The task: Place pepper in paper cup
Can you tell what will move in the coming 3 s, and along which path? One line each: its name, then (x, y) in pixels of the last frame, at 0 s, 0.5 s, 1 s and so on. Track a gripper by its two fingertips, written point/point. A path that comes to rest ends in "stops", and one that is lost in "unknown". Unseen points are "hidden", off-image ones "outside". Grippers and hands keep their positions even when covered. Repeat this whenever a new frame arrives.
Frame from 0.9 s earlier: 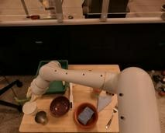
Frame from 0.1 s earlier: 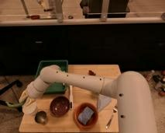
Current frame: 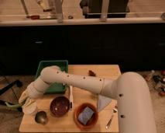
green pepper: (14, 106) (12, 107) (13, 107) (15, 107) (17, 107) (19, 107) (21, 108)
robot's right gripper: (21, 106)/(20, 105) (20, 107)/(19, 106) (19, 108)/(19, 107) (21, 108)/(21, 107) (22, 108)/(22, 106) (25, 113)/(20, 102) (28, 118)/(20, 99)

